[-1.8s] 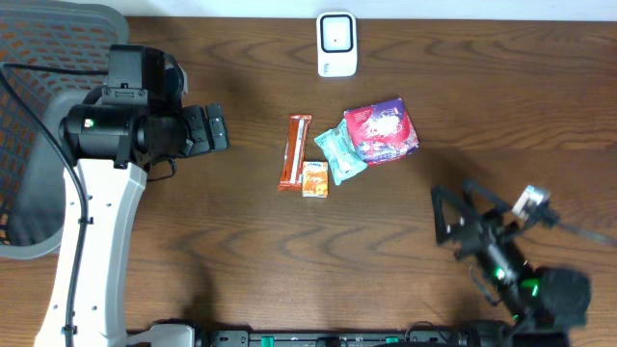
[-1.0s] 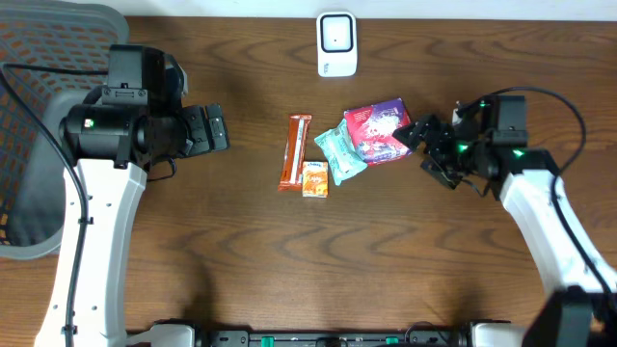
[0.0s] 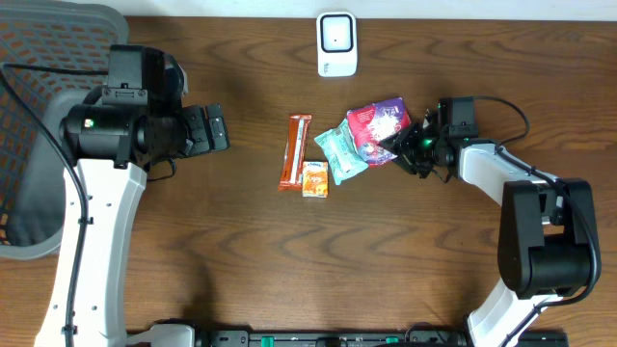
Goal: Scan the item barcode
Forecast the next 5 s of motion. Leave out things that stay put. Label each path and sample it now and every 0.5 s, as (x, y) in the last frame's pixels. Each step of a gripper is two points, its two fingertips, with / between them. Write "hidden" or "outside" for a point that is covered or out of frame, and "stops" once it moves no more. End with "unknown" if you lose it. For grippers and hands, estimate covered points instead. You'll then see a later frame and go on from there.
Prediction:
pink and purple packet: (380, 131) (389, 132) (389, 154) (398, 170) (404, 168) (404, 168) (405, 168) (406, 167) (406, 145) (409, 145) (424, 163)
right gripper: (379, 144)/(390, 157) (397, 148)/(402, 152) (400, 165)/(408, 168) (398, 172)/(410, 179) (399, 158)/(409, 171) (375, 170)/(400, 173) (363, 184)/(397, 176) (366, 189)/(395, 176) (383, 157)/(396, 155) (405, 147)/(411, 152) (435, 153)/(447, 164)

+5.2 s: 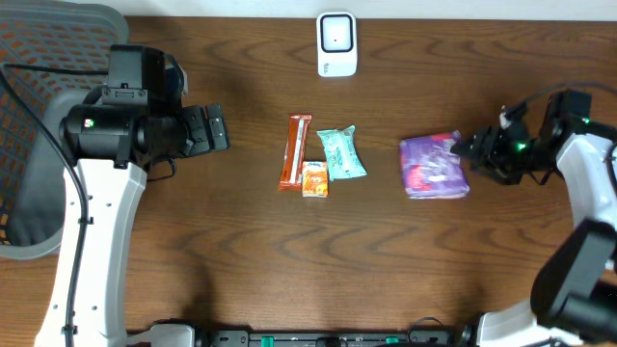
pink and purple packet: (434, 166) (435, 166) (436, 166) (432, 162) (406, 140) (386, 123) (385, 124) (387, 125) (401, 131) (418, 139) (425, 143)
right gripper: (451, 148)/(470, 167) (431, 159)/(454, 168) (410, 169)/(437, 170) (389, 172)/(420, 167) (366, 147)/(396, 144) (347, 128)/(378, 125) (349, 131)/(377, 126) (359, 133)/(382, 128) (401, 131)/(415, 132) (443, 131)/(452, 140) (445, 139)/(458, 151)

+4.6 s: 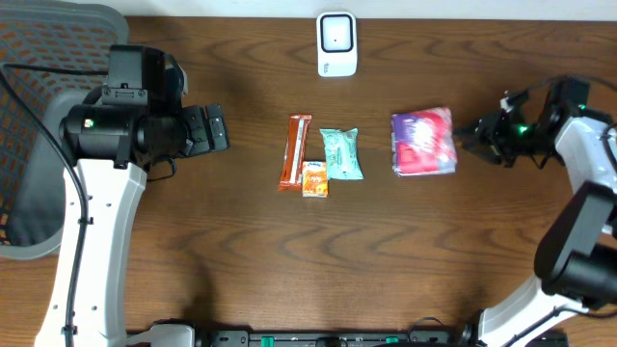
pink and purple packet: (423, 142) (426, 143) (415, 128) (385, 87) (355, 47) (386, 34) (516, 61) (581, 111) (581, 129) stops
right gripper: (453, 132)/(463, 146) (443, 141)/(457, 153) (425, 132)/(440, 142) (396, 95)/(406, 104) (366, 58)/(372, 66) (400, 48)/(404, 55) (512, 65)/(517, 72) outside (590, 115)/(597, 137) (517, 130)/(531, 145) (395, 132)/(420, 142)

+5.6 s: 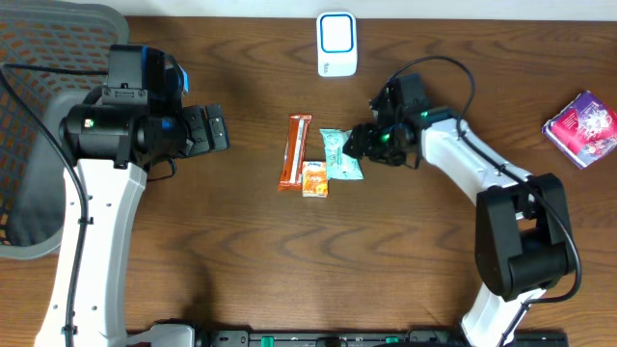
teal wipes packet: (341, 154) (344, 153) (349, 147) (329, 146) (369, 110) (433, 121) (423, 145) hidden (405, 154) (399, 147) (384, 130)
right gripper: (343, 148)/(361, 156) (347, 159)/(353, 166) (360, 152)/(364, 159) (346, 148)/(353, 158) (372, 133)/(380, 129) (406, 145)/(423, 137) (362, 177)/(395, 162) (389, 145)/(411, 145) (421, 141)/(430, 151) (400, 148)/(410, 156) (384, 134)/(390, 139)

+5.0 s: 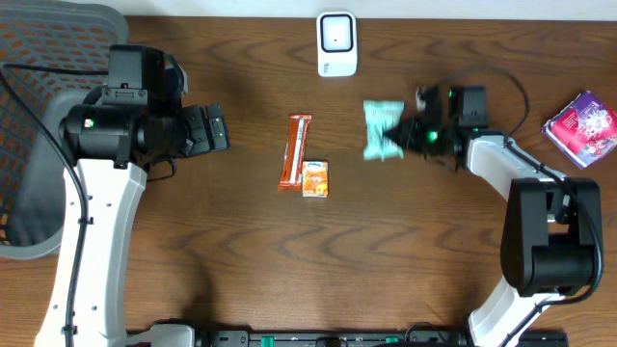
teal wipes packet: (384, 130) (366, 40) (345, 27) (420, 52) (495, 78) (529, 96) (534, 111) (539, 122) stops
small orange packet: (315, 179) (315, 179) (315, 179) (315, 179) (315, 179) (315, 179) (315, 179) (315, 179) (315, 179) (318, 180) (334, 184)
right gripper: (384, 134)/(390, 139) (362, 50)/(366, 60) (341, 35)/(343, 45) (418, 54)/(421, 63) (494, 73)/(498, 81) (488, 89)/(497, 96) (426, 102)/(443, 109) (367, 121)/(391, 127) (315, 168)/(349, 163) (298, 188)/(330, 180) (316, 191)/(342, 186)

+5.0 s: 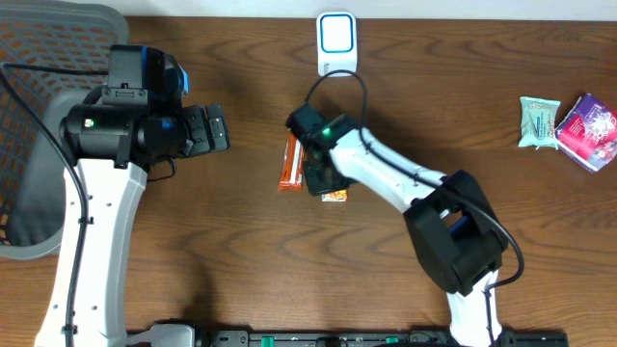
small orange packet: (334, 184) (333, 158) (322, 161) (322, 161) hidden hidden (354, 144) (372, 156) (382, 156) stops
right gripper: (316, 191)/(342, 186) (335, 151)/(341, 157) (358, 173)/(364, 175) (334, 147)/(345, 156) (319, 163)/(338, 162) (308, 173)/(331, 164) (349, 143)/(357, 150) (372, 155)/(381, 163) (392, 157)/(408, 170) (378, 152)/(396, 162) (380, 159)/(388, 164)

